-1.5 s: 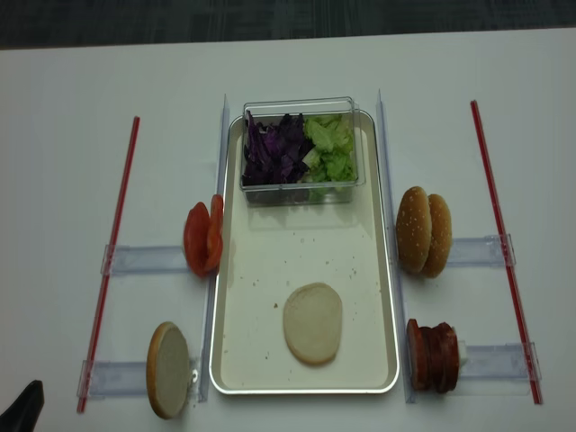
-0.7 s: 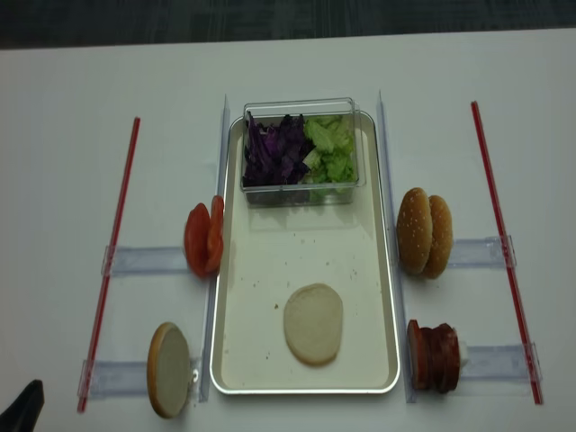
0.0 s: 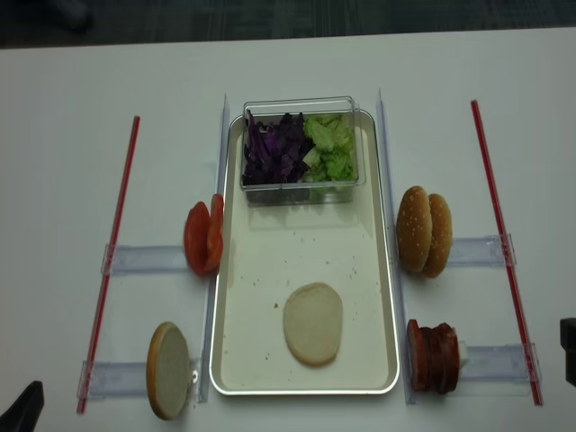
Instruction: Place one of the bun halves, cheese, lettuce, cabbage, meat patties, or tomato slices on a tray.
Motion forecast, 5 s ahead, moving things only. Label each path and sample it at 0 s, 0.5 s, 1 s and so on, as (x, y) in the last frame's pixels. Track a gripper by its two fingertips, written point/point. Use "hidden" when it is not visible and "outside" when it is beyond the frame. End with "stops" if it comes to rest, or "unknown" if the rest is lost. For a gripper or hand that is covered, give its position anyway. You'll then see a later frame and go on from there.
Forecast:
right gripper: outside outside outside (467, 103)/(509, 104) (451, 96)/(491, 97) (407, 96)/(446, 93) (362, 107)/(398, 100) (332, 122)/(367, 114) (308, 136)/(341, 127) (309, 142)/(339, 133) (310, 144)/(334, 137)

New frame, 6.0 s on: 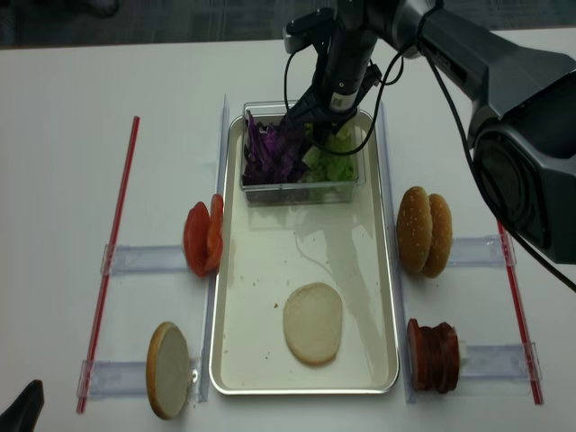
green lettuce leaf: (329, 139) (329, 136) (328, 129) (327, 120) (328, 120) (334, 171) (340, 221) (331, 287) (326, 312) (320, 317) (318, 319)
right gripper: (315, 146)/(322, 144) (316, 142)/(323, 140) (317, 132)/(323, 131) (316, 122)/(322, 121) (316, 122)/(322, 121) (321, 172)/(328, 170) (327, 222)/(334, 219) (323, 291)/(330, 288) (319, 317)/(326, 314) (315, 322)/(321, 318) (312, 324)/(319, 320)

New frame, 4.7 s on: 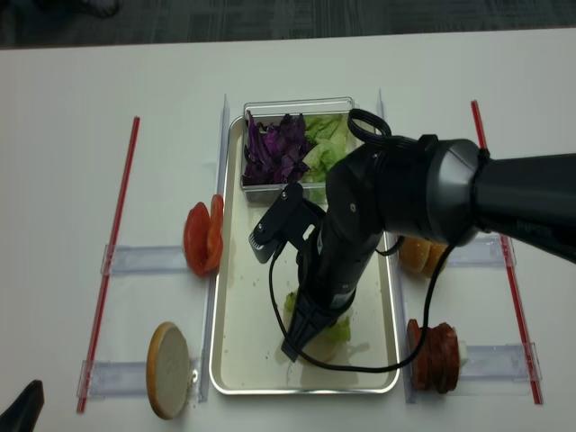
green lettuce leaf: (319, 318) (317, 319) (317, 320) (318, 312) (320, 307) stops
right gripper: (313, 323)/(320, 320) (312, 323)/(318, 320) (311, 323)/(319, 319) (296, 312)/(317, 329) (287, 304)/(316, 333) (286, 297)/(315, 328) (299, 225)/(326, 254) (356, 140)/(377, 166) (429, 114)/(448, 123) (470, 116)/(490, 115) (506, 164)/(524, 167)

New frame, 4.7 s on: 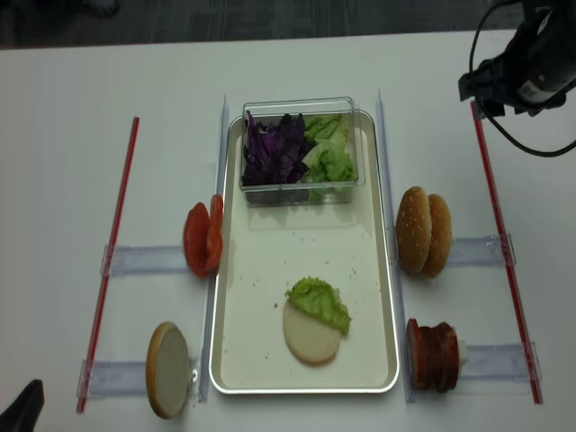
right gripper: (478, 118)/(498, 115) (522, 189)/(539, 196) (548, 232)/(563, 245) outside outside outside outside outside outside outside outside

